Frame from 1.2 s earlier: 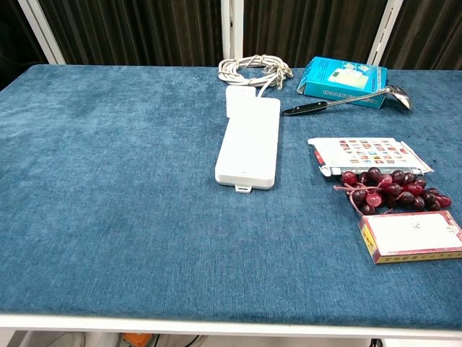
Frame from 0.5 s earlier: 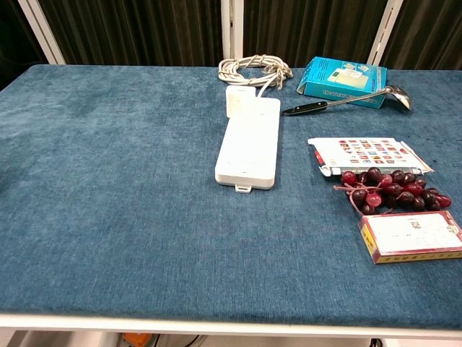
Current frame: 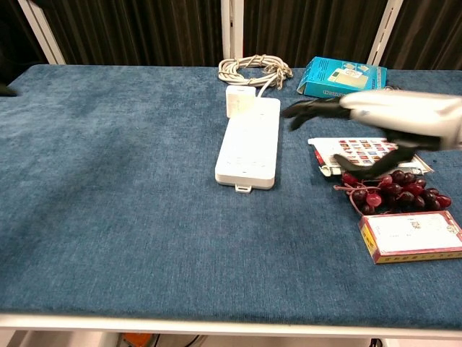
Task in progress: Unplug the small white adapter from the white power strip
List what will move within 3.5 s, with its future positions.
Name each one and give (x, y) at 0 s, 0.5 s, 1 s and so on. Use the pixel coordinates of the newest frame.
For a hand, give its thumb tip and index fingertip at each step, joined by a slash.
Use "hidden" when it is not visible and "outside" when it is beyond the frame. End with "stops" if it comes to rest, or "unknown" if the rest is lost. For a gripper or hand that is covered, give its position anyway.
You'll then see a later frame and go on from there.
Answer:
small white adapter: (240, 102) (240, 102) (239, 102) (239, 102) (238, 102) (235, 96) (221, 74) (194, 99)
left robot hand: (16, 94)/(18, 52) (185, 90)/(219, 46) (227, 107)/(257, 79) (234, 113)/(258, 94) (242, 109)/(254, 99) (240, 102)/(250, 90) (226, 79)/(234, 67) (175, 98)/(201, 59)
right robot hand: (335, 156)/(291, 129) (270, 170)/(238, 148) (263, 176)/(232, 152) (263, 177)/(232, 152) (263, 177)/(232, 152) (263, 177)/(232, 152) (268, 176)/(237, 150) (298, 149)/(264, 103)

